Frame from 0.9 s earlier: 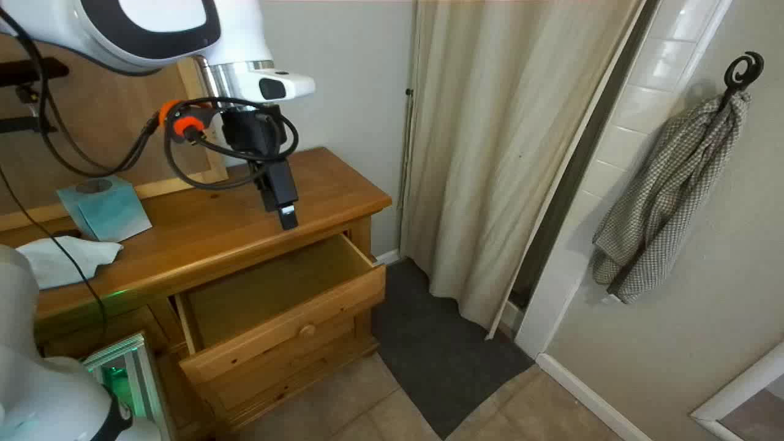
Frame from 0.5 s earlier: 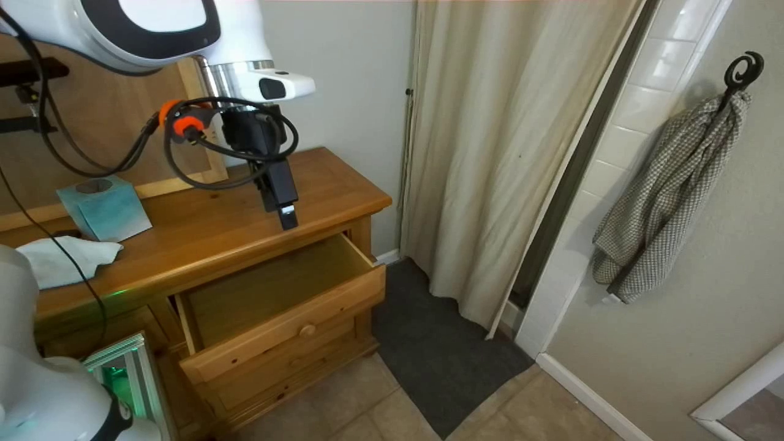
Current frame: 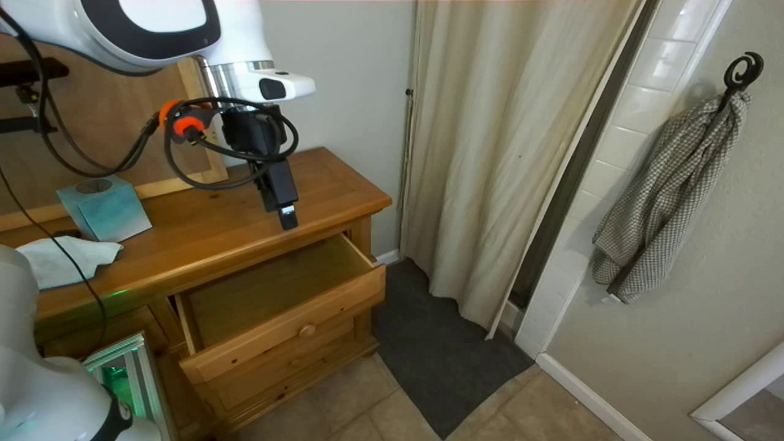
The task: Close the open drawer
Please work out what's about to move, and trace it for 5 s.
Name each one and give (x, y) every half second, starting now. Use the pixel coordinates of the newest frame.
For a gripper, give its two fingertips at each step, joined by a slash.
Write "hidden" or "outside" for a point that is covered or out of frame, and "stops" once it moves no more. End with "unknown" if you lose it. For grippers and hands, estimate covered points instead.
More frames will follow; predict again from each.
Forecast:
wooden drawer with round knob: (281, 307) (281, 307) (281, 307) (281, 307) (281, 307) (281, 307) (280, 307) (278, 305) (276, 303) (275, 302) (270, 293)
gripper: (291, 226)/(276, 210) (318, 237)/(300, 219) (334, 285)/(310, 263) (352, 324)/(325, 308) (360, 332)/(333, 316) (350, 329)/(322, 315) (348, 336)/(321, 319) (345, 322)/(319, 310) (331, 311)/(319, 308) (325, 306)/(323, 306) (319, 301)/(318, 301)

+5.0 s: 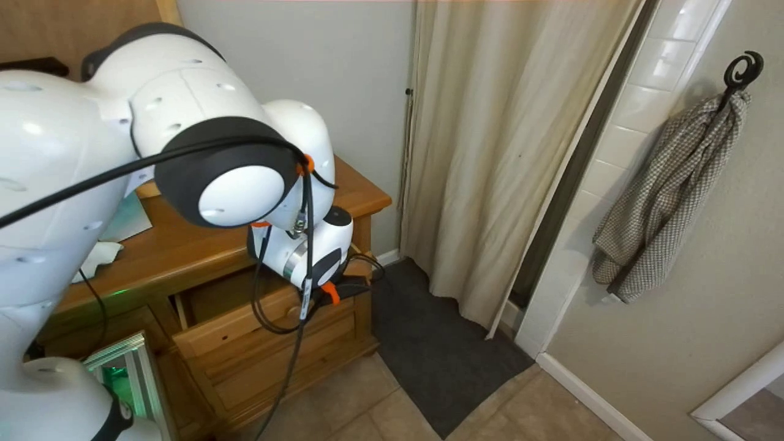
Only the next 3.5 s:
wooden drawer with round knob: (270, 293) (265, 286) (262, 283) (258, 278) (255, 274) stops
gripper: (319, 301)/(318, 301) (311, 290)/(310, 290) (309, 289)/(308, 289) (310, 284)/(309, 285) (303, 269)/(302, 269) (307, 282)/(306, 282) (312, 302)/(307, 303) (310, 337)/(283, 340)

